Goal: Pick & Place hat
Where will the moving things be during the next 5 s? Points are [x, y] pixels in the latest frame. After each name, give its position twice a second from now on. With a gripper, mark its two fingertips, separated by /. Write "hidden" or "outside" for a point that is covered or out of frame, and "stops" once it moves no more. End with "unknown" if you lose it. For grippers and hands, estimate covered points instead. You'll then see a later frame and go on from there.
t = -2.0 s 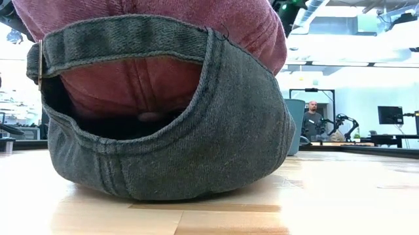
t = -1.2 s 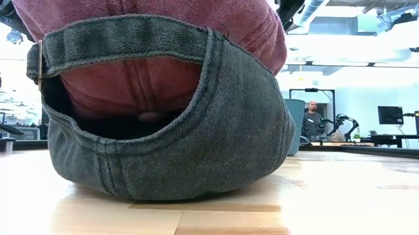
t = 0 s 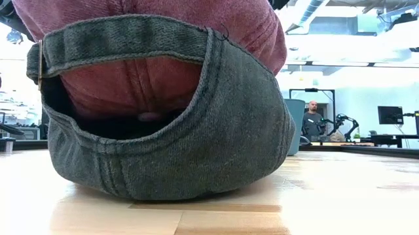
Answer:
maroon baseball cap: [154, 50] [154, 50] [154, 50] [154, 50] [154, 50] [154, 50] [154, 50] [155, 51] [160, 52] [173, 36] [204, 36]
dark gray baseball cap: [162, 110] [162, 110] [162, 110] [162, 110] [162, 110] [162, 110] [162, 110] [162, 110] [163, 111] [161, 96] [161, 99]
robot's left gripper: [161, 32]/[153, 24] [155, 23]/[146, 12] outside outside outside stops
robot's right gripper: [279, 9]/[262, 23] outside outside outside outside outside outside outside outside outside outside

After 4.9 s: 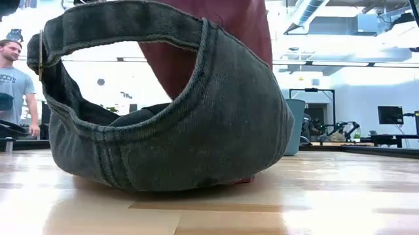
maroon baseball cap: [203, 38] [206, 29] [209, 21] [212, 14] [209, 12] [206, 10] [203, 9] [202, 10] [198, 9] [197, 12] [189, 21]

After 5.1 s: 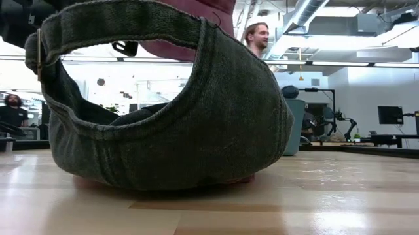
maroon baseball cap: [187, 23] [188, 23] [189, 25] [190, 25] [190, 25] [189, 27] [189, 27] [189, 27] [188, 26] [191, 23] [195, 19]
robot's left gripper: [146, 2]/[145, 2] [147, 4]/[146, 3] [150, 9]/[150, 8] [150, 9]/[149, 8] [153, 7]/[152, 6] [152, 11]/[152, 10] [152, 11]/[151, 10] [152, 11]/[151, 10] [151, 10]/[150, 9] [151, 1]/[150, 0] outside
robot's right gripper: outside outside outside outside outside outside outside [213, 11]/[213, 11] outside outside outside

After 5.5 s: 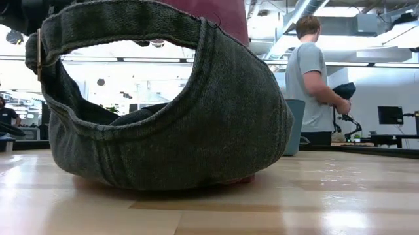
maroon baseball cap: [199, 16] [187, 20] [175, 24] [164, 28] [161, 37] [158, 45] [157, 47] [158, 47] [158, 48] [157, 47] [187, 28]
robot's left gripper: outside outside [151, 3]/[150, 3] outside [108, 6]/[106, 5] [102, 22]/[101, 22] [103, 23]/[101, 22] [103, 23]/[101, 23] [103, 23]/[102, 22] [103, 23]/[102, 22] [122, 27]/[109, 19]

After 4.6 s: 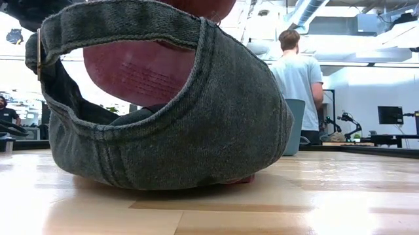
maroon baseball cap: [157, 46] [195, 23] [194, 26] [193, 34] [194, 61] [195, 88] stops
robot's left gripper: [104, 23]/[102, 22] [123, 28]/[108, 17] [125, 28]/[106, 15] stops
robot's right gripper: outside outside outside outside [190, 46]/[190, 46] [191, 69]/[191, 69] [192, 72]/[193, 72] [190, 68]/[195, 70] [197, 51]/[201, 54] [213, 27]/[209, 35] outside

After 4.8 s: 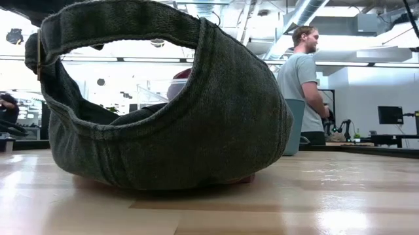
dark gray baseball cap: [160, 98] [160, 98] [160, 98] [160, 98] [160, 98] [193, 65] [226, 31] [257, 15] [263, 6] hidden [240, 1]
robot's left gripper: [126, 26]/[107, 13] [126, 24]/[108, 10] [129, 17]/[111, 2] [129, 16]/[111, 1] [130, 15]/outside [129, 15]/outside [130, 15]/outside [131, 10]/outside [154, 14]/[142, 1] outside outside
robot's right gripper: outside [302, 17]/[273, 22] [344, 69]/[347, 70] [335, 26]/[311, 47] [291, 65]/[252, 79] [249, 43]/[246, 45] outside outside outside outside outside

